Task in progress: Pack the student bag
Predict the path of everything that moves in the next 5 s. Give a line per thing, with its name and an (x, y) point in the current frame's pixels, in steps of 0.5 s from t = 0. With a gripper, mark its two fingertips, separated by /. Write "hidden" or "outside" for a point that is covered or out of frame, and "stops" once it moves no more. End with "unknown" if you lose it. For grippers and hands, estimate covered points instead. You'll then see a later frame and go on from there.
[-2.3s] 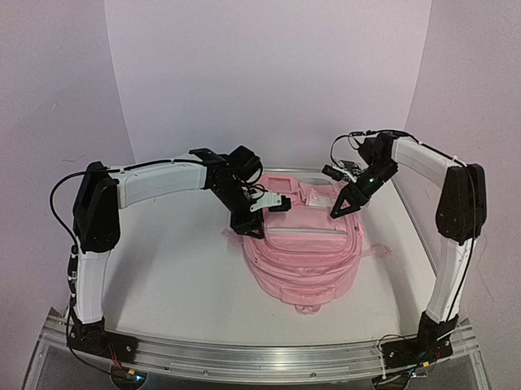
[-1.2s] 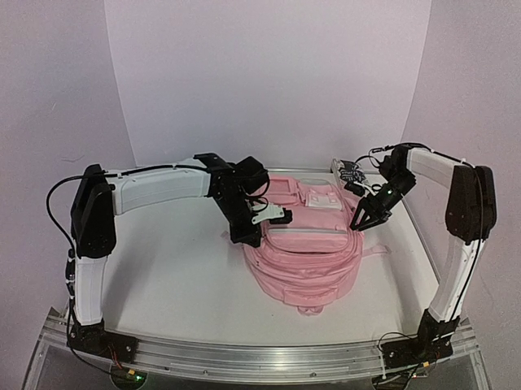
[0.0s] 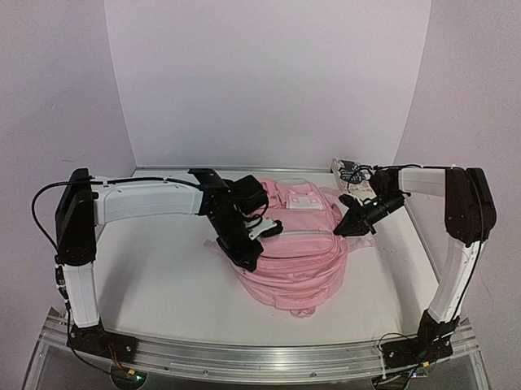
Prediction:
pink backpack: (287, 238) (281, 236) (275, 233) (269, 228) (264, 229) stops
robot's left gripper: (253, 269)/(254, 270) (272, 277)/(273, 277) (254, 251)/(255, 251) (278, 250)/(279, 250) (273, 251)/(274, 252) (302, 249)/(316, 254) (276, 204)/(311, 210) (235, 203)/(270, 202) (227, 207)/(263, 205) (235, 210)/(260, 226) (260, 227)/(267, 248)
robot's right gripper: (335, 234)/(337, 235) (333, 233)/(334, 234) (313, 233)/(315, 234) (310, 232)/(311, 233) (306, 233)/(307, 234) (306, 225)/(308, 228) (326, 209)/(335, 212) (311, 238)/(317, 231) (299, 247)/(304, 239) (301, 242)/(301, 242) (303, 240)/(303, 239)

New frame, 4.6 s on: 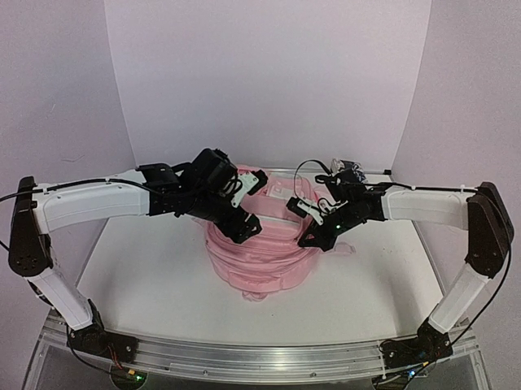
robot's left gripper: (238, 210)/(259, 230) (264, 230)/(269, 250) (272, 233)/(272, 235) (271, 234)/(272, 236) (267, 235)/(267, 236) (255, 218)/(272, 242) (182, 201)/(212, 194) (205, 212)/(232, 206) (210, 235)/(236, 231) (222, 245)/(247, 243) (213, 224)/(235, 218)
robot's right gripper: (301, 242)/(302, 242) (303, 240)/(303, 239) (303, 239)/(303, 238) (310, 226)/(311, 225) (306, 226)/(308, 224) (320, 209)/(334, 207) (317, 215)/(334, 219) (311, 215)/(327, 220) (320, 230)/(331, 229) (312, 232)/(320, 231) (316, 224)/(322, 222)

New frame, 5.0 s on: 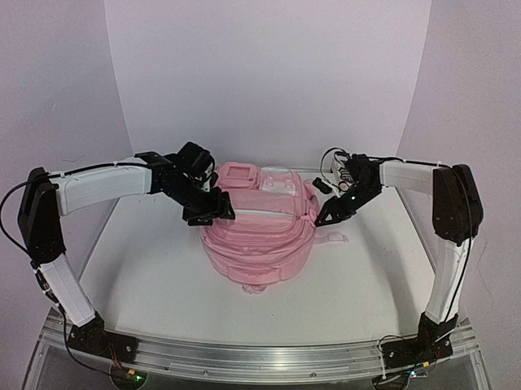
robot's left gripper: (213, 224)/(235, 218) (213, 221)/(235, 216) (220, 221)/(243, 217) (222, 219)/(245, 216) (222, 221)/(245, 218) (223, 219)/(246, 216) (253, 216)/(279, 223) (267, 218)/(283, 242) (277, 216)/(288, 232) (277, 216)/(290, 229) (258, 205)/(281, 213)
robot's right gripper: (316, 224)/(322, 222) (309, 227)/(313, 224) (313, 232)/(313, 232) (311, 226)/(315, 223) (307, 230)/(313, 224) (308, 227)/(309, 226) (314, 237)/(316, 235) (313, 236)/(314, 236) (314, 240)/(316, 240) (303, 253)/(304, 253) (317, 231)/(325, 231)

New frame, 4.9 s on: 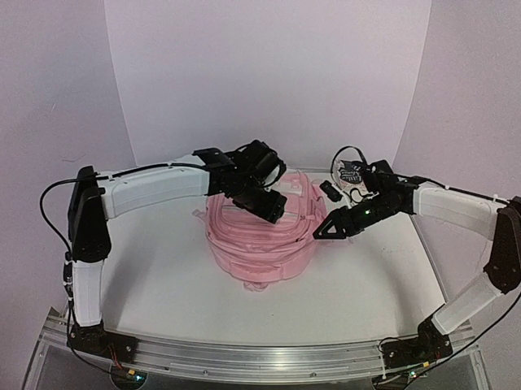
pink backpack: (265, 221) (265, 221) (265, 221) (265, 221) (265, 221) (263, 222) (259, 224) (254, 226) (251, 228) stops
robot's left gripper: (260, 206)/(282, 216) (286, 240)/(309, 243) (302, 224)/(319, 229) (304, 234)/(315, 238) (306, 235)/(308, 235) (297, 239)/(298, 240) (277, 247)/(278, 247) (262, 246)/(263, 246) (247, 263)/(261, 266) (247, 263)/(262, 267) (249, 262)/(263, 262)
robot's right gripper: (314, 236)/(322, 235) (310, 233)/(320, 237) (320, 215)/(329, 221) (314, 217)/(323, 223) (305, 227)/(313, 234) (307, 229)/(308, 230) (302, 232)/(302, 232) (299, 235)/(300, 235) (307, 226)/(315, 233) (295, 235)/(306, 243) (292, 238)/(302, 245)

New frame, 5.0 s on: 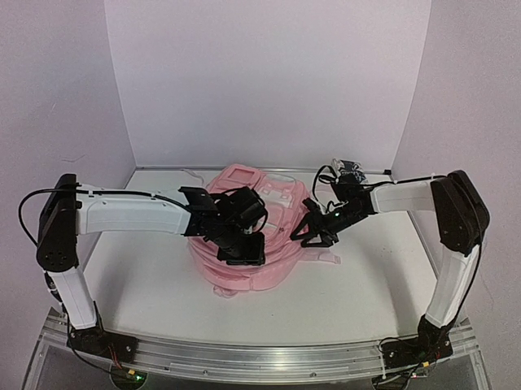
pink backpack: (250, 228) (250, 228) (252, 227) (261, 225) (261, 225) (261, 225) (262, 225) (263, 226) (264, 224) (265, 223) (271, 218)
robot's left gripper: (249, 262)/(263, 262) (252, 260)/(257, 260) (212, 260)/(215, 260) (203, 247)/(218, 245) (260, 246)/(273, 247) (264, 257)/(276, 259) (262, 258)/(263, 258) (209, 246)/(210, 246) (200, 229)/(201, 229) (200, 217)/(201, 217) (208, 194)/(209, 194)
robot's right gripper: (292, 238)/(302, 245) (294, 241)/(294, 241) (300, 238)/(300, 238) (313, 231)/(313, 231) (312, 232)/(312, 232) (312, 232)/(312, 232) (312, 232)/(312, 232) (315, 233)/(315, 233) (318, 233)/(318, 233) stops

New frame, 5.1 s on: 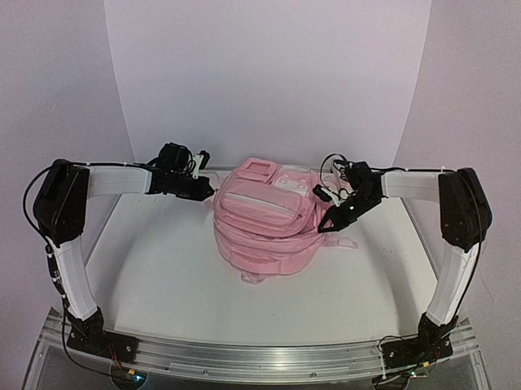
Little Women book: (352, 178) (352, 178) (352, 178) (352, 178) (352, 179) (357, 193) (361, 237) (360, 240) (354, 243) (349, 245) (349, 245)
robot's left gripper: (209, 192)/(210, 192) (173, 182)/(189, 180) (169, 179)/(194, 174) (168, 182)/(193, 176) (168, 181)/(193, 175) (168, 178)/(193, 173) (183, 175)/(210, 172) (226, 189)/(254, 192) (274, 234)/(300, 240) (315, 249)/(344, 250) (313, 267)/(344, 262)
robot's right gripper: (322, 231)/(322, 230) (322, 223)/(335, 219) (354, 163)/(373, 163) (334, 191)/(349, 185) (344, 190)/(347, 188) (355, 209)/(356, 209) (358, 224)/(367, 220) (372, 227)/(382, 227) (362, 263)/(371, 262) (369, 230)/(384, 233) (359, 216)/(376, 218)

